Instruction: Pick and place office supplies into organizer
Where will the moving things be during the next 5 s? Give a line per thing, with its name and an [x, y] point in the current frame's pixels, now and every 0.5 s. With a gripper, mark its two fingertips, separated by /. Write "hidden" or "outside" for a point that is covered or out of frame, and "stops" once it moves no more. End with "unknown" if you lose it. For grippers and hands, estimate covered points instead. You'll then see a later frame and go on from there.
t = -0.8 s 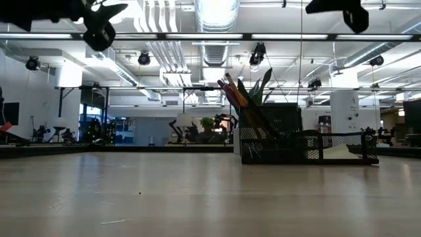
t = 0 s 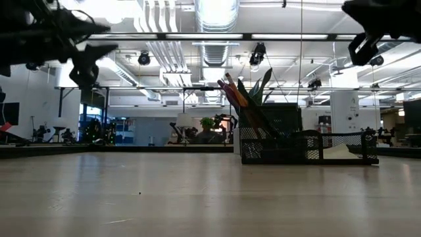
robot's left gripper: [116, 46]/[110, 32] [121, 64]/[120, 52] [123, 72]/[123, 62] [118, 55]/[114, 43] [101, 20]/[91, 4] [101, 33]/[91, 17] [96, 55]/[86, 40] [104, 59]/[97, 56] [105, 59]/[98, 56] [105, 63]/[99, 60] [106, 65]/[99, 63]
robot's right gripper: [344, 3]/[343, 4] [324, 45]/[324, 45] [322, 66]/[322, 66] [332, 54]/[332, 54] [340, 41]/[340, 41] [339, 45]/[339, 45] stops

